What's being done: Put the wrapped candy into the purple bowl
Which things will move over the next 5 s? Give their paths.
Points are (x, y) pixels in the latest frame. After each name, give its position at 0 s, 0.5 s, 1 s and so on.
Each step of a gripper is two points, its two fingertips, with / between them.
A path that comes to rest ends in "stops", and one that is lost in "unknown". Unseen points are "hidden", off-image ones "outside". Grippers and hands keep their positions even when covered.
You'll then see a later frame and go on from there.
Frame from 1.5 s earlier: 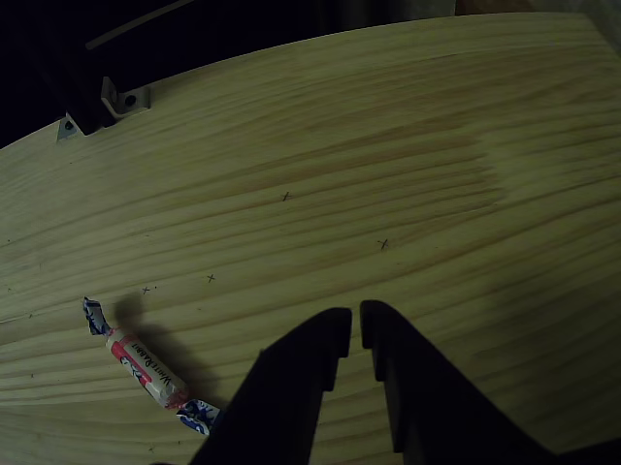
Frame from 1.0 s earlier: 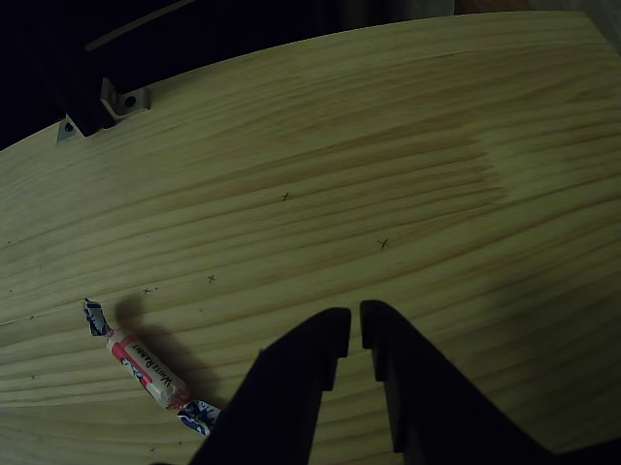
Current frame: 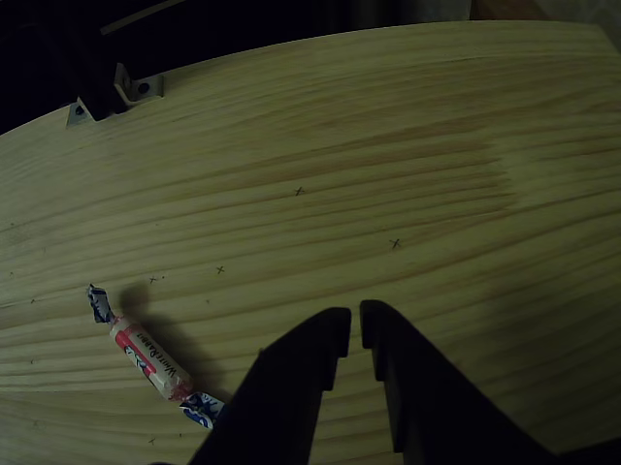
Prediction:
White Rabbit wrapped candy: (151, 358) (164, 347) (176, 336) (264, 299) (323, 249) (322, 264) (292, 312) (298, 314) (326, 312) (333, 302) (334, 304)
black robot gripper: (343, 311)/(368, 304) (343, 311)/(368, 304) (343, 311)/(368, 304) (343, 311)/(368, 304) (305, 308)/(369, 304) (259, 306)/(369, 304) (219, 306)/(368, 304) (228, 307)/(368, 304) (269, 305)/(368, 303) (299, 307)/(368, 303) (302, 309)/(368, 306)

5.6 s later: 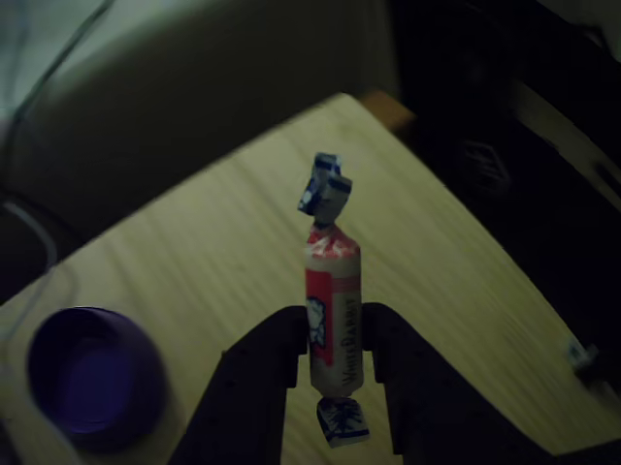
White Rabbit wrapped candy: (334, 304) (334, 304) (334, 304) (323, 283) (230, 257) (43, 220) hidden hidden hidden hidden hidden
black robot gripper: (302, 309)/(368, 306) (302, 309)/(368, 305) (302, 309)/(368, 305) (289, 309)/(369, 305) (282, 308)/(368, 304) (336, 310)/(368, 304) (346, 312)/(368, 305) stops

